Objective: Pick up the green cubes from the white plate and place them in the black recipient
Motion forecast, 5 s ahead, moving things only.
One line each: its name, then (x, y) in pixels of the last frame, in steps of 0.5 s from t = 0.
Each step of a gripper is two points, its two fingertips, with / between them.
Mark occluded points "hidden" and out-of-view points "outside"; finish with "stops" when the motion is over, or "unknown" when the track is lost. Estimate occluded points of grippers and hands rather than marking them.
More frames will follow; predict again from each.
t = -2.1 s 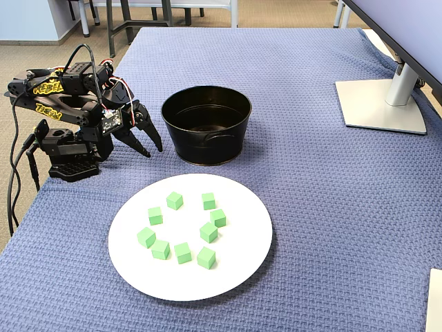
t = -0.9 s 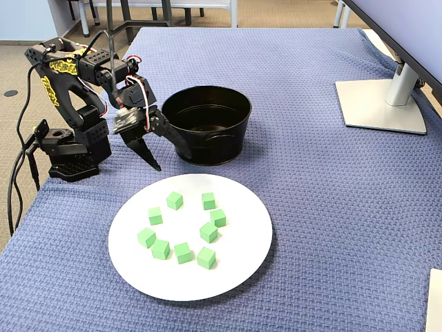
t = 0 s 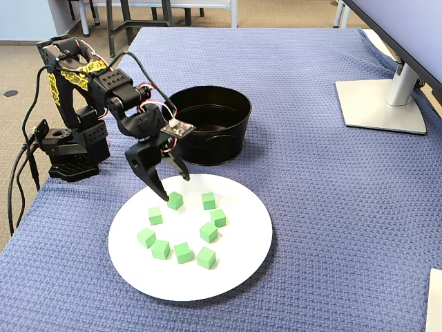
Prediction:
green cube: (175, 201) (175, 201) (175, 201) (173, 156) hidden hidden hidden hidden hidden hidden hidden
green cube: (209, 201) (209, 201) (209, 201) (209, 201) (209, 201) (209, 201) (209, 201) (209, 201) (209, 201) (209, 201) (198, 182)
gripper: (171, 202)/(185, 189) (177, 212)/(190, 199) (175, 212)/(186, 202) (178, 183)/(180, 181) (184, 106)/(185, 103) (189, 114)/(199, 102) (189, 178)/(194, 176) (199, 198)/(223, 193) (199, 203)/(220, 200) (201, 208)/(214, 206) (197, 191)/(200, 191)

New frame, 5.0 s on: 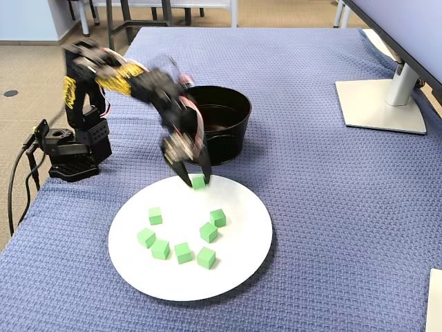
green cube: (198, 182) (189, 80) (220, 123) (226, 132) stops
green cube: (155, 216) (155, 216) (155, 216) (155, 216) (155, 216) (155, 216) (155, 216) (154, 216) (155, 202) (190, 133) (204, 124)
gripper: (197, 191)/(200, 191) (188, 86)/(190, 84) (198, 107)/(215, 93) (171, 169)/(176, 167) (141, 186)/(162, 181) (138, 209)/(157, 201) (142, 220)/(160, 214) (146, 225)/(159, 221) (148, 216)/(151, 215) (196, 130)/(198, 128) (197, 121)/(219, 104)

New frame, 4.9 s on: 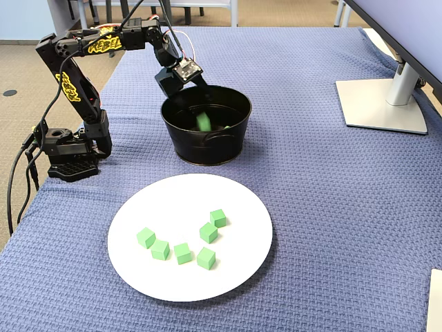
green cube: (204, 122) (207, 130) (208, 133) (208, 133) (208, 133) (209, 133) stops
green cube: (146, 237) (146, 237) (146, 237) (146, 237) (151, 226) (162, 198) (175, 166) (188, 133) hidden hidden hidden
gripper: (197, 116)/(209, 107) (160, 184)/(179, 175) (136, 228)/(152, 218) (136, 244)/(152, 234) (138, 253)/(140, 251) (162, 163)/(165, 161) (196, 115)/(198, 113) (195, 101)/(213, 80) (164, 193)/(179, 183) (150, 240)/(163, 232) (151, 255)/(164, 247)

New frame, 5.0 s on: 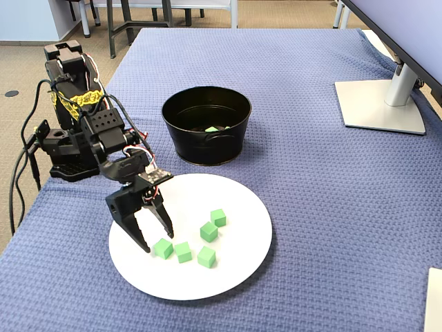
green cube: (163, 249) (156, 256) (158, 225) (167, 167) (176, 109) (189, 130) (192, 134) stops
gripper: (151, 255)/(164, 247) (149, 269)/(163, 261) (151, 269)/(154, 268) (149, 191)/(151, 190) (178, 115)/(180, 113) (199, 99)/(214, 81) (183, 156)/(198, 145) (175, 215)/(175, 215) (174, 234)/(174, 234) (175, 242)/(176, 242) (172, 251)/(192, 242)

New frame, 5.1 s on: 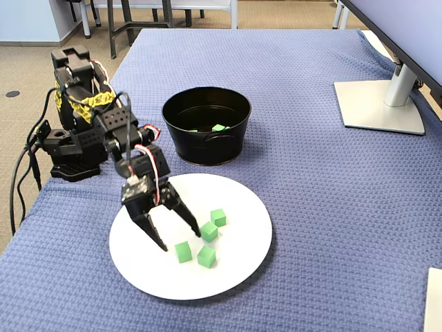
green cube: (182, 253) (178, 254) (172, 244) (168, 179) (183, 103) (192, 112) (202, 120) (206, 124) stops
gripper: (169, 254)/(190, 245) (171, 264)/(189, 256) (171, 265)/(174, 264) (166, 184)/(169, 183) (184, 105)/(186, 103) (194, 109)/(210, 89) (200, 195)/(216, 181) (199, 217)/(216, 205) (194, 216)/(211, 210) (199, 220)/(216, 217) (207, 211)/(224, 208)

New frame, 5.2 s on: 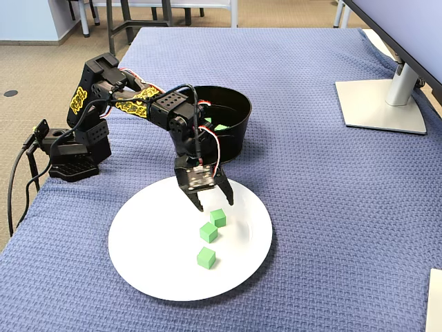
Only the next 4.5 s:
green cube: (218, 218) (218, 218) (215, 219) (195, 181) (197, 157) (204, 139) (207, 132) stops
gripper: (206, 213)/(224, 209) (208, 228)/(224, 220) (214, 232)/(217, 230) (198, 199)/(201, 198) (189, 111)/(191, 109) (198, 97)/(214, 81) (192, 180)/(193, 179) (193, 213)/(214, 209) (197, 227)/(218, 225) (197, 233)/(216, 231)

